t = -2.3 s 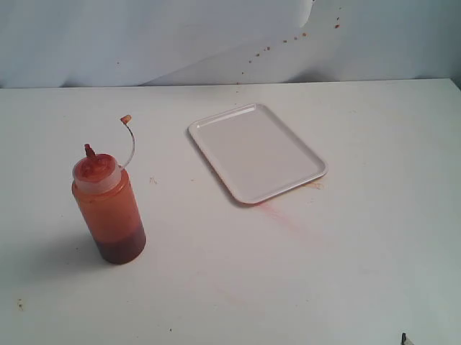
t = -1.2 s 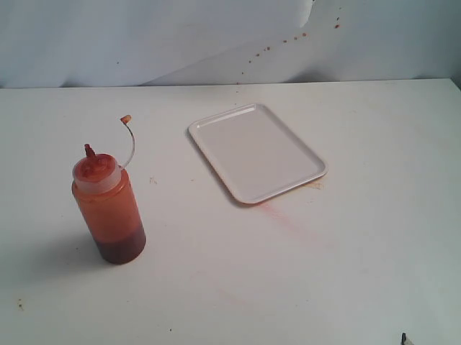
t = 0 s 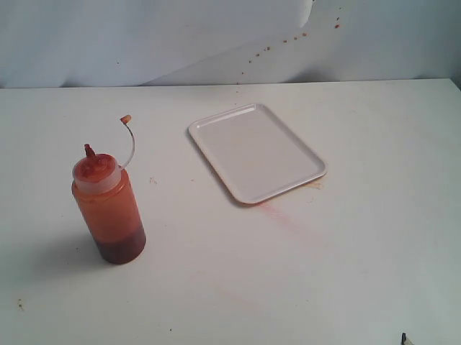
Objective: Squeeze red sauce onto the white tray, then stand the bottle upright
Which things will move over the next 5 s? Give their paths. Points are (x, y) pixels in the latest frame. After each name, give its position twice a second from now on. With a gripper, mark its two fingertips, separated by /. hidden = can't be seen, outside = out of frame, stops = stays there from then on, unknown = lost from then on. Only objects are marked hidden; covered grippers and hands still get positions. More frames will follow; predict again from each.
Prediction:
robot's left gripper: outside outside outside (54, 209)/(54, 209) (55, 242)/(55, 242) (76, 272)/(109, 296) (63, 241)/(114, 274) (81, 232)/(123, 278) (90, 217)/(129, 260) (100, 226)/(136, 265) (106, 205)/(143, 243)

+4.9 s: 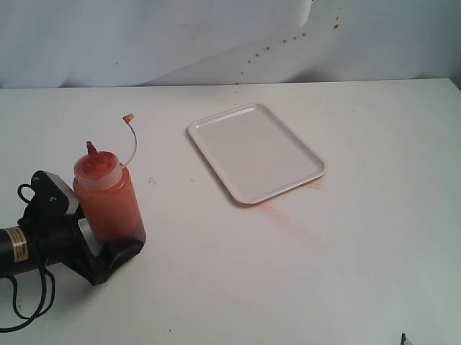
red sauce squeeze bottle: (110, 204) (109, 201) (109, 197) (110, 193) (111, 190) (107, 116) (123, 62) (154, 51) (184, 40) (202, 61) (225, 50)
robot's left gripper: (106, 208)/(142, 245) (112, 204)/(148, 242) (113, 197)/(149, 228) (123, 204)/(147, 227) (124, 194)/(148, 218) (109, 139)/(138, 164) outside/(146, 25) (139, 9)/(150, 52) (158, 1)/(149, 42) (194, 14)/(165, 41) outside/(193, 19)
robot's right gripper: outside outside outside outside outside outside outside outside outside (303, 30)/(329, 25) (232, 73)/(260, 45)

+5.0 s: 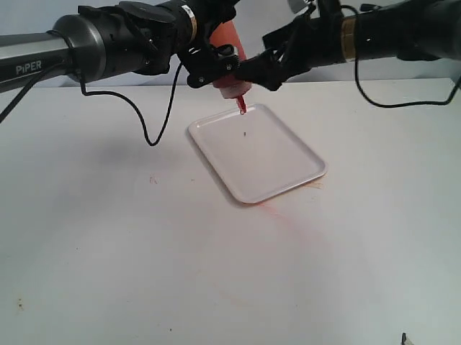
robot's right gripper: (232, 73)/(260, 45) (221, 83)/(251, 52) (210, 78)/(238, 53) (210, 71)/(227, 56) (209, 71)/(228, 55) (206, 69)/(235, 48) (211, 67)/(228, 53) (211, 68)/(229, 53) (212, 76)/(240, 55) (288, 47)/(297, 39) (340, 59)/(340, 59)

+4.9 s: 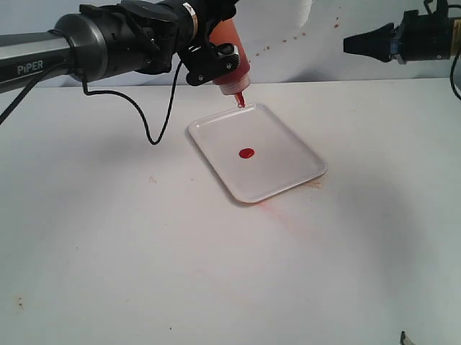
red sauce squeeze bottle: (225, 49) (225, 49) (225, 50) (225, 51) (222, 46) (216, 45) (208, 76) (206, 86) (205, 84) (205, 82) (187, 63)
robot's left gripper: outside/(192, 15) outside/(192, 15) (227, 1)/(192, 20) outside/(193, 22) outside/(183, 20) outside/(182, 27) (194, 38)/(167, 67) (190, 37)/(167, 71) (182, 34)/(162, 69) (180, 36)/(163, 73) (151, 56)/(163, 93)
robot's right gripper: (340, 47)/(340, 46) (347, 97)/(347, 97) (396, 109)/(396, 109) (432, 154)/(432, 154) (408, 139)/(408, 139) (415, 137)/(415, 137) (416, 136)/(416, 136) (417, 136)/(417, 136) (392, 121)/(392, 121) (362, 115)/(362, 115) (362, 115)/(362, 115)

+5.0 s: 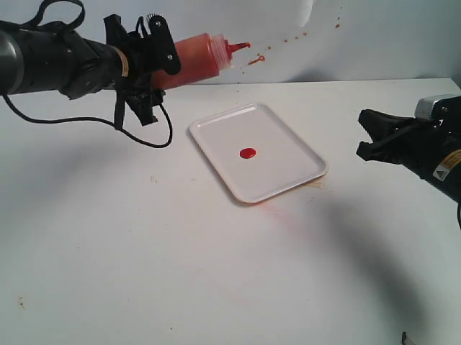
red sauce squeeze bottle: (185, 62) (190, 67) (178, 53) (168, 77) (157, 101) (150, 117) (148, 120) (132, 147) (131, 147) (142, 141) (157, 133)
robot's left gripper: (150, 57)/(163, 94) (161, 79)/(190, 103) (181, 74)/(209, 89) (167, 89)/(191, 100) (156, 127)/(171, 153) (159, 134)/(173, 161) (154, 138)/(167, 165) (140, 165)/(150, 191) (143, 166)/(153, 192) (143, 165)/(153, 192) (140, 155)/(155, 191)
robot's right gripper: (362, 115)/(362, 115) (362, 115)/(362, 115) (362, 115)/(362, 115) (362, 115)/(362, 115) (334, 114)/(335, 114) (200, 139)/(233, 101) (174, 139)/(211, 103) (140, 164)/(180, 120) (83, 148)/(138, 112) (98, 151)/(134, 129) (100, 146)/(136, 124)

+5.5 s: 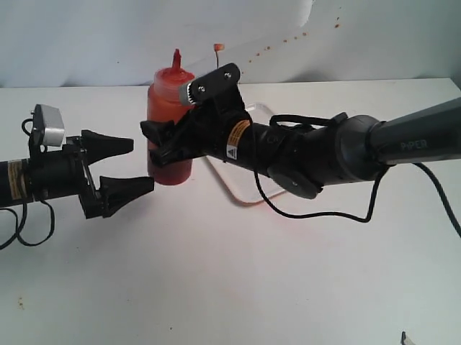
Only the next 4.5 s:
red sauce squeeze bottle: (171, 126) (154, 171) (140, 207) (131, 232) (135, 236) stops
robot's left gripper: (135, 145)/(155, 181) (21, 117)/(56, 126) (21, 119)/(56, 128) (21, 119)/(57, 128) (23, 120)/(58, 130) (24, 120)/(58, 130) (24, 121)/(58, 130) (29, 126)/(56, 122) (4, 45)/(33, 56) outside
robot's right gripper: (142, 128)/(176, 110) (93, 214)/(121, 179) (104, 241)/(132, 202) (103, 247)/(129, 205) (92, 256)/(133, 193) (67, 206)/(117, 137) (64, 103)/(125, 33) outside outside outside

